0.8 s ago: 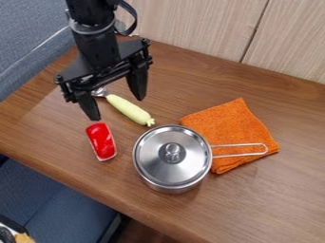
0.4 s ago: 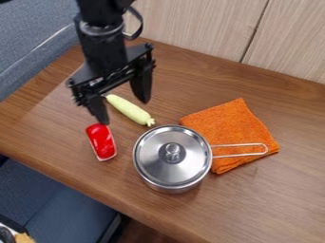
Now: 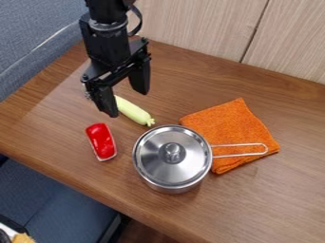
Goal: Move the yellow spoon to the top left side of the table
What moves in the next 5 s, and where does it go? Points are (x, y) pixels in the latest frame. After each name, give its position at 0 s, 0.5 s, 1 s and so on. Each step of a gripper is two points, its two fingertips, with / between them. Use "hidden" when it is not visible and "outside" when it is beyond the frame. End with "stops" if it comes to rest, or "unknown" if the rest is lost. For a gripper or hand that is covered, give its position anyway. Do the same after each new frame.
spoon with yellow handle: (121, 105) (121, 105) (121, 105) (122, 104) (135, 83) (152, 57) (183, 40) (191, 55) (192, 67) (192, 72) (192, 72)
black robot gripper: (114, 115)/(144, 93) (116, 115)/(141, 97) (118, 114)/(137, 101) (120, 113)/(135, 104) (135, 92)/(148, 84) (152, 67)/(165, 58) (180, 49)/(192, 40) (189, 63)/(201, 54) (191, 75)/(203, 66) (187, 82)/(204, 71) (183, 84)/(204, 70)

